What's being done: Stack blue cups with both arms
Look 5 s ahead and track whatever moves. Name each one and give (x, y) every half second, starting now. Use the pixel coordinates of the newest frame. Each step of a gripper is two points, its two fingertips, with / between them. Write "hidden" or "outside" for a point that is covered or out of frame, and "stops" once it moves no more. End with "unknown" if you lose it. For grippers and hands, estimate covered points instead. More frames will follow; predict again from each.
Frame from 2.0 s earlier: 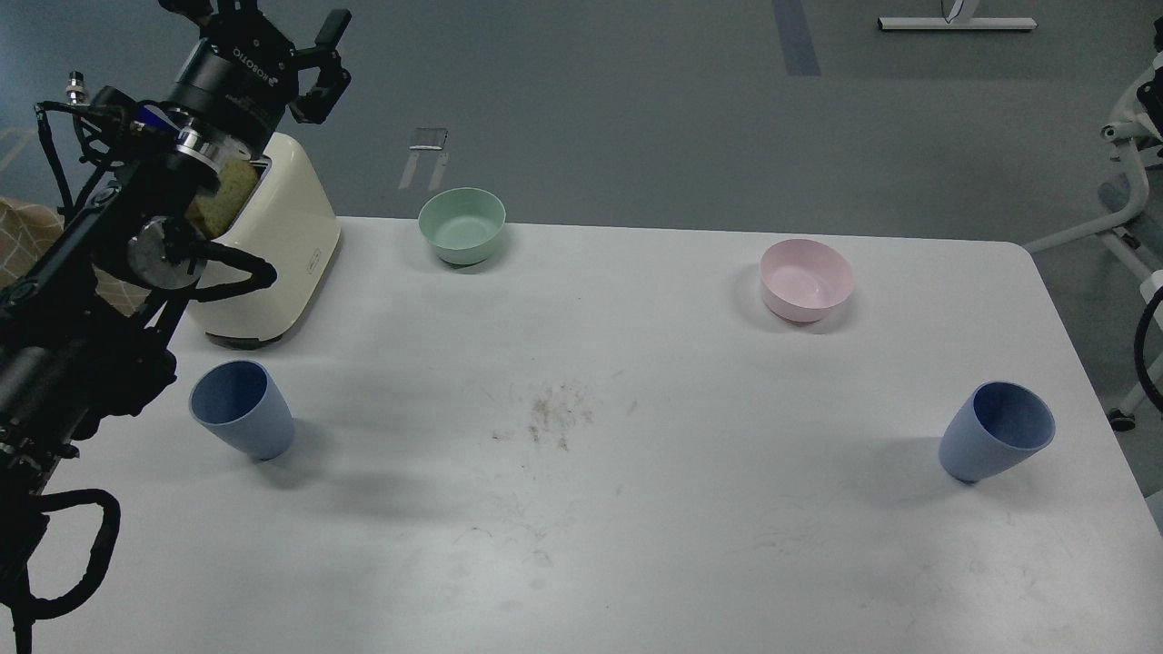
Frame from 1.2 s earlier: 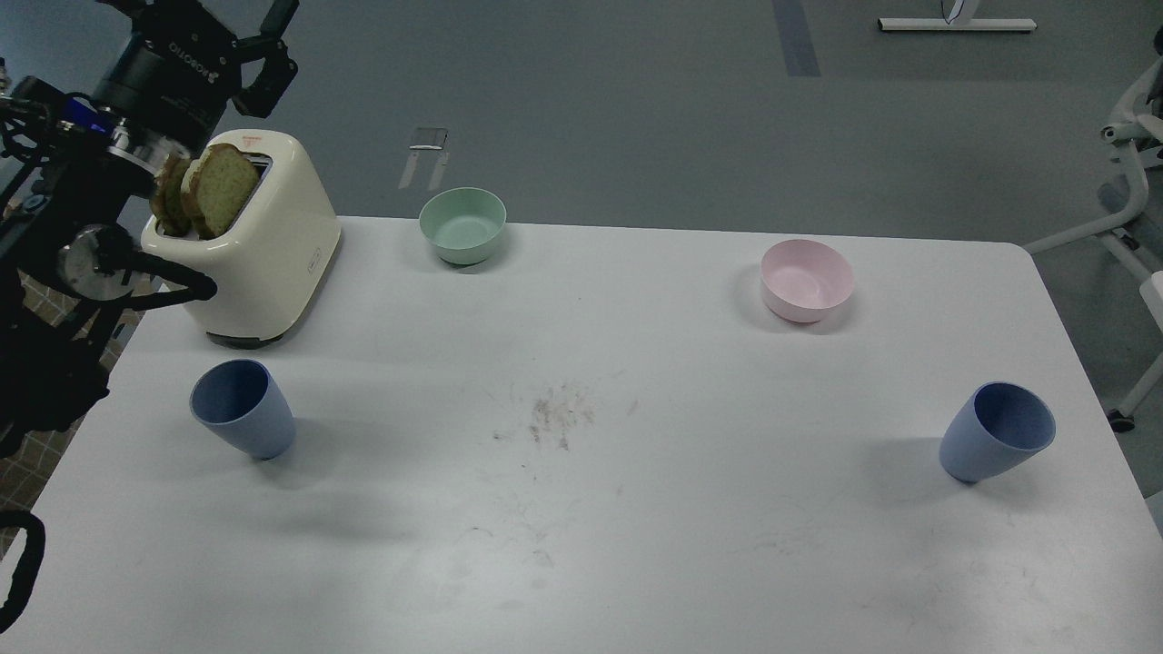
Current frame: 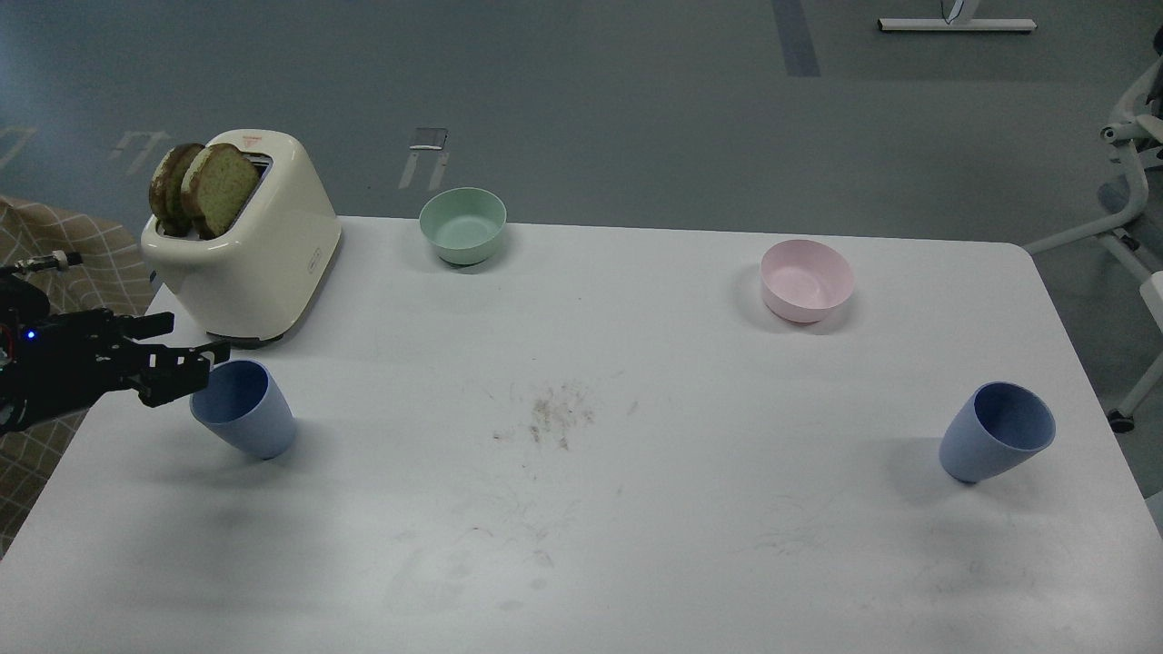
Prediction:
blue cup: (244, 409) (245, 409) (257, 387) (450, 306) (571, 372) (587, 383) stops
robot's left gripper: (231, 350)/(183, 326) (221, 386)/(217, 385) (233, 362)/(233, 362) (428, 265)/(428, 265) (569, 341)/(569, 341) (589, 351)/(589, 351) (619, 374)/(588, 325) (544, 32)/(515, 72) outside outside/(225, 40) outside/(228, 37)
robot's right gripper: outside outside outside outside outside outside outside outside outside (1143, 160)/outside (994, 346)/(1059, 344)

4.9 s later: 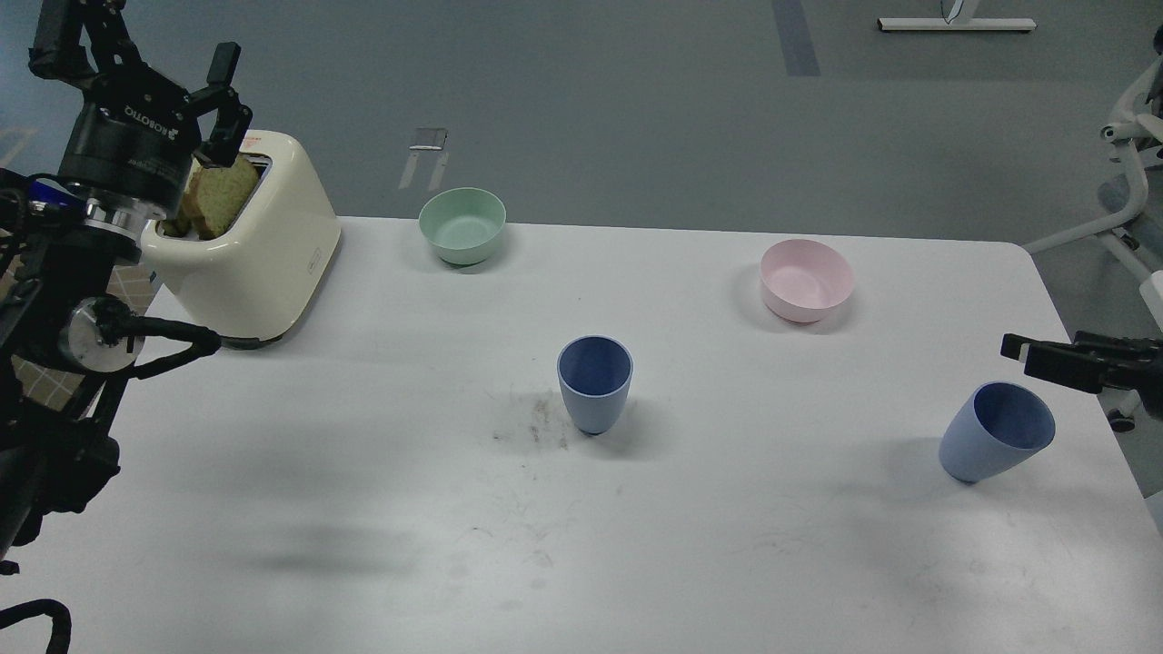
blue cup: (996, 432) (996, 432) (994, 432) (987, 432) (989, 406) (904, 220) (659, 206) (605, 292) (604, 320) (605, 323) (605, 340)
robot's right gripper: (1006, 342)/(1071, 342) (955, 368)/(1021, 354) (996, 412)/(1058, 401) (1005, 414)/(1019, 412) (1013, 411)/(1013, 411) (951, 207)/(951, 207) (686, 168)/(686, 168) (598, 278)/(598, 278) (618, 296)/(618, 296) (617, 296)/(617, 296) (615, 318)/(622, 310)

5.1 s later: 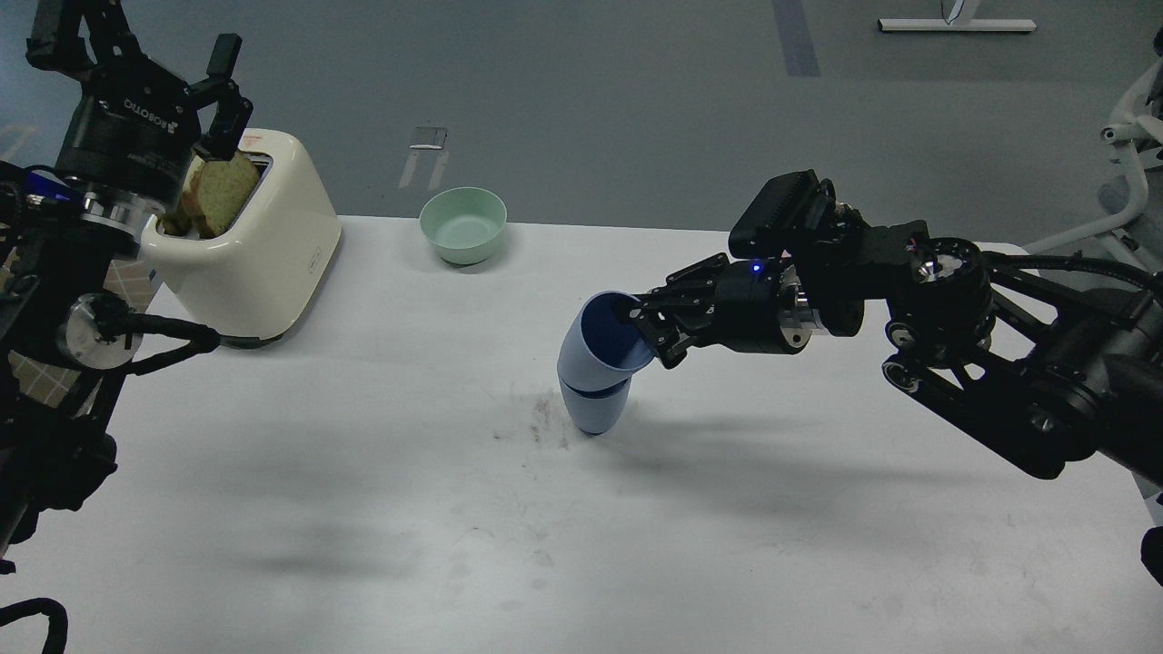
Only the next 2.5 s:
robot's left gripper: outside/(229, 28) outside/(230, 29) outside/(229, 28) outside/(234, 32) outside/(218, 24) outside/(206, 31)
robot's right gripper: (614, 322)/(623, 311) (610, 326)/(627, 308) (615, 222)/(672, 179) outside outside outside

